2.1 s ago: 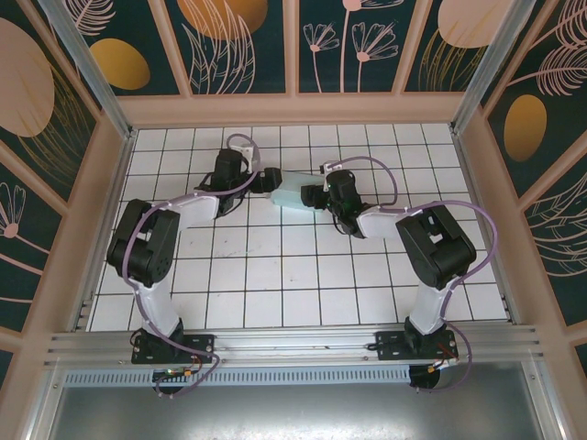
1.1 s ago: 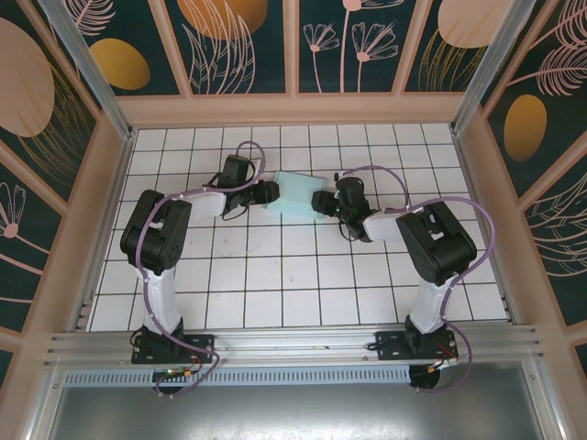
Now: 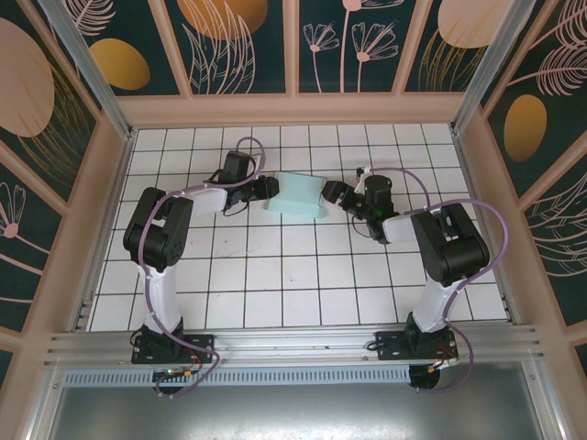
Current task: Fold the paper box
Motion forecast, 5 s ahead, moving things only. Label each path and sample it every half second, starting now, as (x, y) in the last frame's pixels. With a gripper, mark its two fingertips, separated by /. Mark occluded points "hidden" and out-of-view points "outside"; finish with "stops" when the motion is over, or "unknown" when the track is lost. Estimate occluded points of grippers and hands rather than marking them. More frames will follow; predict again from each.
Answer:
light blue paper box: (297, 194) (297, 194) (293, 198) (291, 194) (291, 194) (293, 193) (296, 191) (307, 184) (311, 184) stops
robot's left gripper: (269, 188)/(277, 187) (270, 189)/(274, 189) (269, 191)/(271, 190) (265, 192)/(267, 191) (265, 192)/(267, 191) (263, 194)/(267, 192) (248, 189)/(263, 186) (249, 178)/(276, 197) (268, 181)/(284, 204) (274, 179)/(284, 198) (281, 180)/(289, 193)
robot's right gripper: (325, 186)/(340, 194) (323, 187)/(342, 196) (319, 186)/(337, 195) (314, 186)/(329, 196) (308, 184)/(318, 193) (308, 185)/(314, 192) (313, 182)/(318, 188) (325, 175)/(329, 181) (333, 178)/(335, 184) stops

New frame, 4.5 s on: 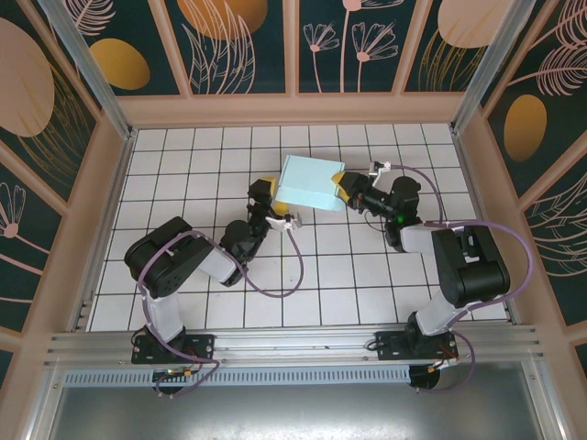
light blue paper box: (311, 183) (312, 184) (313, 185) (311, 183) (305, 187) (304, 206) (297, 230) (294, 235) stops
robot's left gripper: (274, 179)/(284, 198) (281, 180)/(289, 193) (283, 184)/(287, 191) (282, 185)/(286, 193) (278, 192)/(283, 202) (276, 210)/(281, 221) (271, 228)/(274, 239) (265, 234)/(268, 244) stops
robot's right gripper: (334, 177)/(335, 184) (334, 180)/(335, 187) (334, 179)/(335, 186) (340, 174)/(342, 186) (367, 172)/(380, 180) (361, 175)/(383, 168) (333, 200)/(344, 185) (322, 212)/(329, 201) (317, 217)/(321, 209) (319, 219)/(321, 216) (319, 215)/(320, 215)

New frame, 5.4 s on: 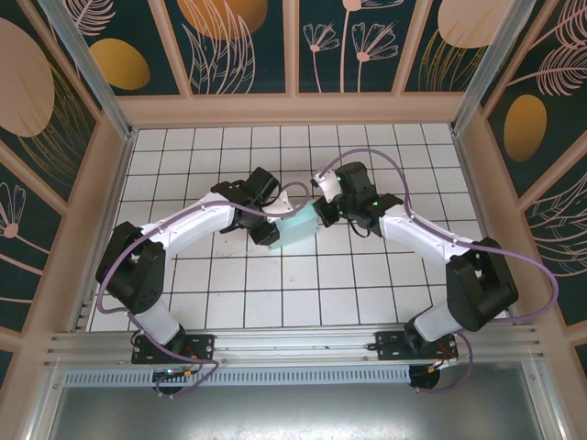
robot's left gripper: (266, 227)/(271, 236) (268, 222)/(274, 231) (269, 222)/(275, 231) (267, 218)/(276, 232) (262, 200)/(284, 223) (250, 202)/(270, 213) (256, 222)/(262, 225) (259, 218)/(264, 219) stops

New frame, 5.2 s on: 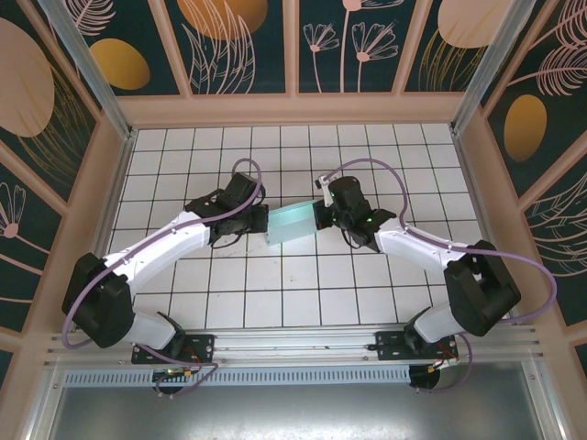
light blue paper box: (292, 223) (292, 222) (292, 221) (294, 221) (295, 220) (296, 219) (298, 219) (298, 218) stops
robot's left gripper: (262, 220)/(262, 220) (264, 220)/(264, 220) (264, 217)/(264, 217) (266, 217)/(266, 217) (268, 220)/(268, 220) (270, 218)/(270, 218) (268, 220)/(273, 220) (260, 211)/(287, 209) (266, 213)/(278, 210) (270, 211)/(279, 208) (271, 210)/(280, 207)
robot's right gripper: (317, 205)/(317, 205) (317, 205)/(318, 205) (318, 206)/(318, 205) (320, 207)/(320, 207) (314, 213)/(322, 210) (305, 198)/(326, 192) (315, 199)/(330, 199) (316, 197)/(329, 198) (316, 197)/(329, 199) (319, 192)/(332, 195) (325, 197)/(328, 198)

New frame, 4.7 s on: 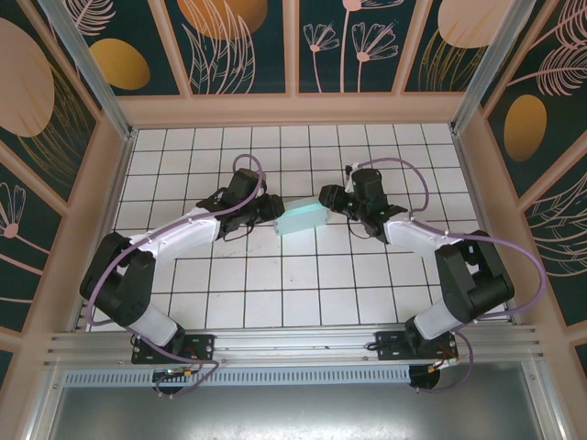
robot's left gripper: (271, 210)/(280, 207) (271, 210)/(280, 208) (272, 210)/(280, 208) (272, 210)/(281, 208) (272, 211)/(281, 208) (274, 211)/(282, 208) (274, 210)/(282, 208) (277, 208)/(283, 206) (278, 209)/(282, 208) (281, 205)/(282, 204) (276, 201)/(292, 199)

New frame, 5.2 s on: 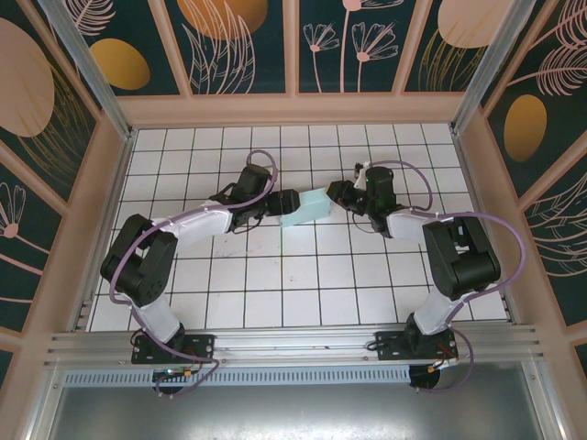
robot's left gripper: (274, 203)/(296, 201) (277, 206)/(288, 205) (279, 201)/(286, 200) (279, 200)/(284, 199) (277, 200)/(291, 197) (269, 183)/(296, 178) (227, 190)/(253, 182) (222, 202)/(247, 192) stops
robot's right gripper: (328, 189)/(330, 191) (326, 189)/(330, 192) (315, 187)/(329, 192) (324, 187)/(330, 189) (322, 186)/(335, 191) (329, 181)/(349, 180) (298, 187)/(307, 162) (285, 203)/(286, 185) (290, 206)/(290, 191) (292, 202)/(293, 190) (287, 199)/(288, 185)

